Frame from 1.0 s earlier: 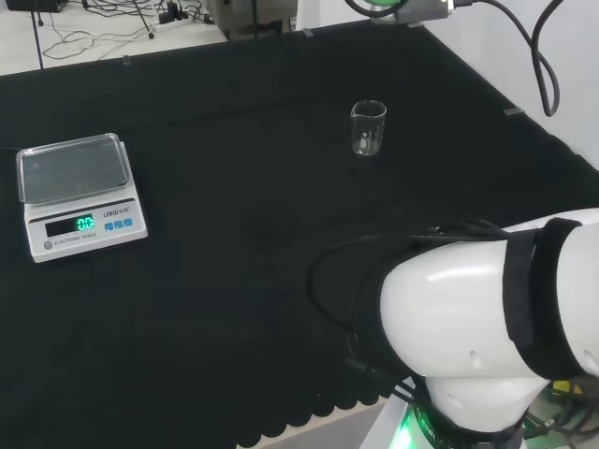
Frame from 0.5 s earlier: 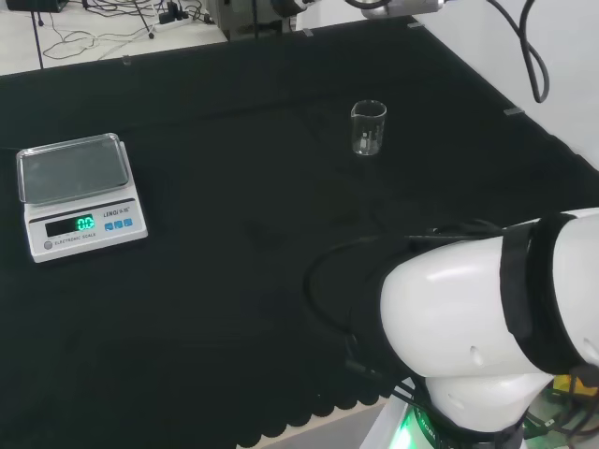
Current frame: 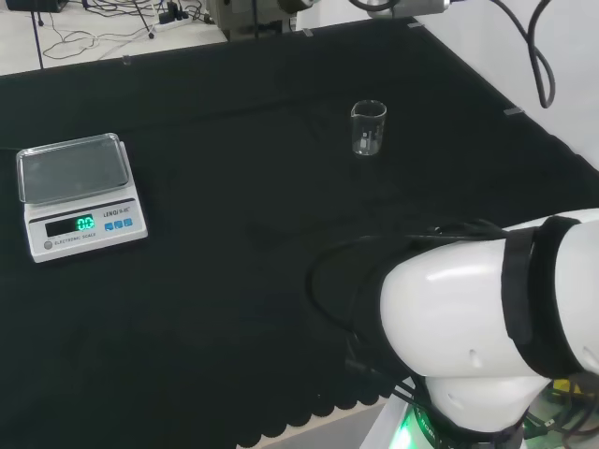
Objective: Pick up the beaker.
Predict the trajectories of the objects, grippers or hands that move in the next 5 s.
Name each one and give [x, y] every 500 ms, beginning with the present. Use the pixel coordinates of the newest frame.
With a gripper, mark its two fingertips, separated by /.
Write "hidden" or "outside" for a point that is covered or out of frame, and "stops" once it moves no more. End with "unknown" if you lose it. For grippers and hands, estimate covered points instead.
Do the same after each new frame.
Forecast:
robot gripper: [284, 8]/[328, 0] [292, 10]/[335, 0] [301, 27]/[351, 7] [323, 59]/[372, 36] [338, 76]/[380, 49] [345, 92]/[382, 63] [350, 110]/[384, 79] [349, 124]/[380, 92] [350, 134]/[377, 101] [360, 144]/[377, 114] [356, 143]/[374, 114]

